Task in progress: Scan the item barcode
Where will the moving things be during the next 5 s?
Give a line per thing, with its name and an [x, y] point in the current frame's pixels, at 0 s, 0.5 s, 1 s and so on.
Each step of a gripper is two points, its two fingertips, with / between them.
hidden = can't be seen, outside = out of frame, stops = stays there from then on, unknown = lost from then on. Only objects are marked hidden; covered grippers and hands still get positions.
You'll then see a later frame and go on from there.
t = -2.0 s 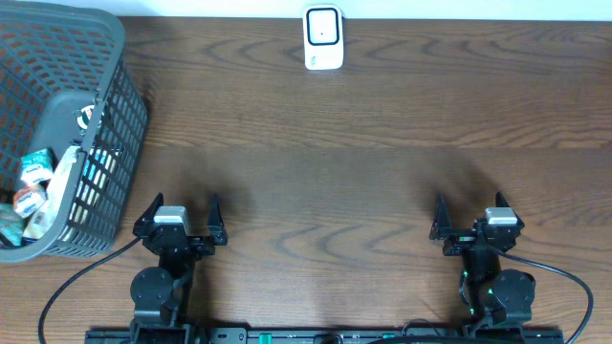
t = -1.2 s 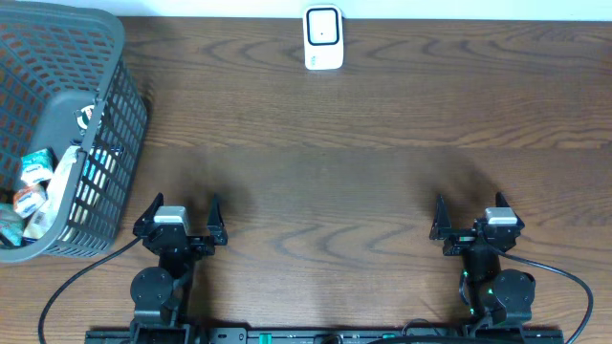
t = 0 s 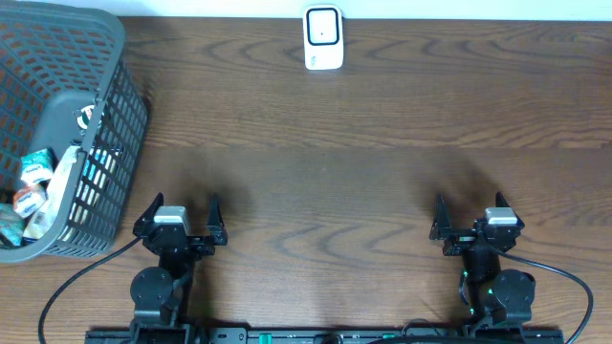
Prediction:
robot's left gripper: [163, 195]/[214, 195] [163, 195]/[214, 195] [163, 195]/[214, 195] [178, 192]/[226, 196] [185, 171]/[236, 202] [215, 99]/[260, 138] [228, 66]/[268, 92] [103, 37]/[176, 49] outside/[26, 97] [18, 201]/[71, 179] [53, 219]/[99, 201]

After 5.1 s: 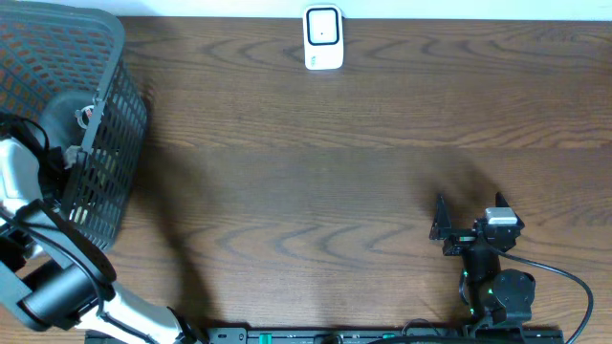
white snack bag with blue edges: [65, 191] [63, 187] [57, 170] [73, 183] [73, 183] [73, 183] [67, 176] [32, 141] [53, 72] [230, 59] [316, 105]
robot's left gripper: [53, 219]/[101, 203] [62, 205]/[88, 199] [46, 180]/[48, 180] outside [26, 163]/[76, 141] [56, 198]/[101, 186] [72, 190]/[75, 189] [13, 137]/[17, 134] [11, 43]/[15, 40] [240, 34]/[244, 34] [308, 100]/[315, 99]

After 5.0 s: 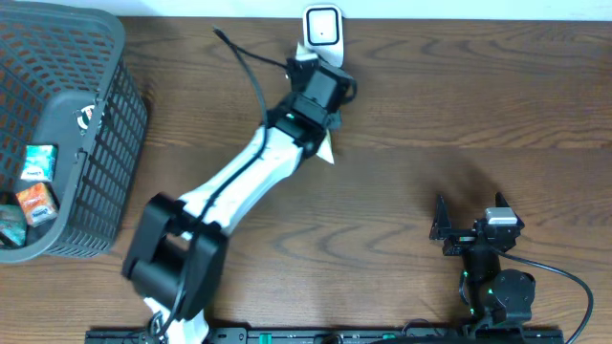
white snack bag with blue edges: [316, 105] [326, 124] [334, 140] [334, 140] [334, 140] [334, 140] [334, 140] [334, 140] [334, 140] [334, 140] [340, 141]
mint green wipes packet: [10, 226] [10, 226] [10, 226] hidden hidden hidden [24, 219] [31, 174] [43, 55] [252, 46] [267, 77]
orange tissue pack: [37, 204] [37, 204] [37, 204] hidden [37, 204] [37, 204] [49, 196] [69, 186] [76, 183] stops
robot's left gripper: [308, 100]/[315, 99] [301, 79]/[337, 78] [26, 71]/[72, 45] outside/[8, 153] outside/[20, 203] outside/[14, 206] outside/[16, 216] [19, 186]/[22, 185] outside [239, 50]/[242, 50] [288, 124]/[291, 124]

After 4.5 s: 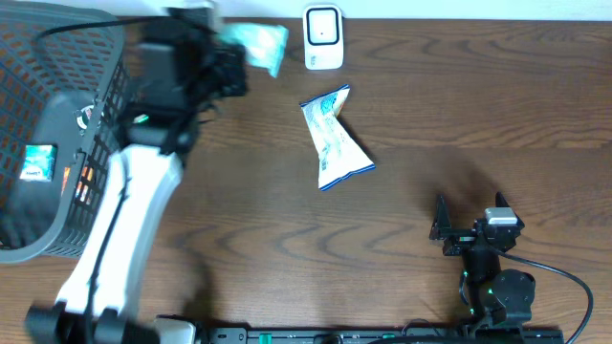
white snack bag with blue edges: [334, 140] [340, 141] [345, 143] stops
mint green wipes packet: [252, 46] [267, 77] [281, 109] [288, 125] [286, 120] stops
robot's left gripper: [239, 50]/[242, 50] [288, 124]/[291, 124] [297, 120]/[300, 121] [263, 119]/[299, 121] [221, 81]/[275, 80] [216, 112]/[269, 112] [127, 111]/[187, 96] [102, 103]/[165, 85] [18, 101]/[77, 71] outside/[35, 86] outside/[23, 93]

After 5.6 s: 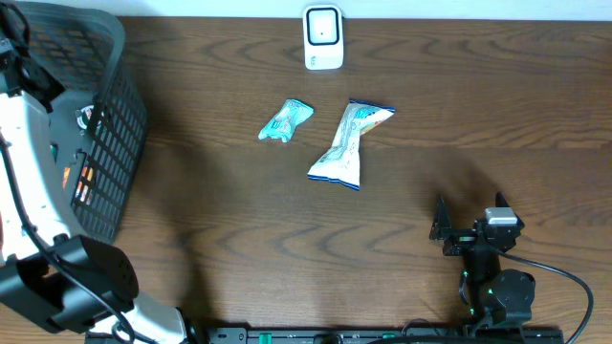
orange tissue pack: [76, 183] [76, 183] [76, 183] [70, 180] [64, 177] [57, 174] [31, 100] [86, 75] [194, 81] [284, 93] [297, 129]
robot's left gripper: outside/[27, 94] [34, 173]/[78, 148] [62, 187]/[107, 165] [62, 200]/[102, 180] [75, 191]/[79, 189] [63, 172]/[67, 169] [11, 98]/[15, 94] [59, 46]/[64, 43] [187, 53]/[193, 53] [287, 95]/[291, 95] [293, 116]/[322, 117]

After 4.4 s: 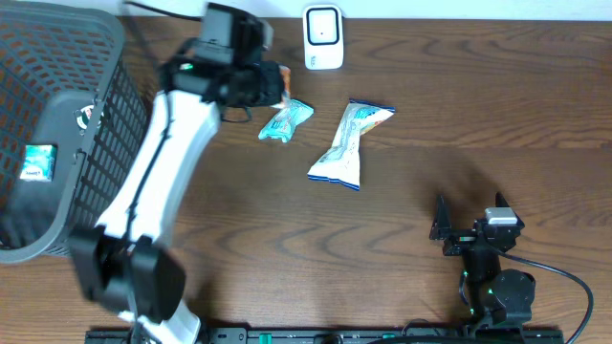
orange tissue pack: [281, 86] [294, 122] [302, 143] stops
teal and white tissue pack: [38, 162] [38, 162] [38, 162] hidden hidden [38, 162] [38, 162] [38, 162] hidden hidden [91, 39]
robot's left gripper: [275, 85]/[279, 85] [294, 117]/[321, 118] [255, 66]/[288, 65] [82, 40]/[122, 26] outside/[25, 54] outside/[21, 96] [12, 159]/[49, 154] [25, 159]/[54, 158] [42, 160]/[45, 160] [5, 128]/[9, 127] [104, 26]/[107, 24]

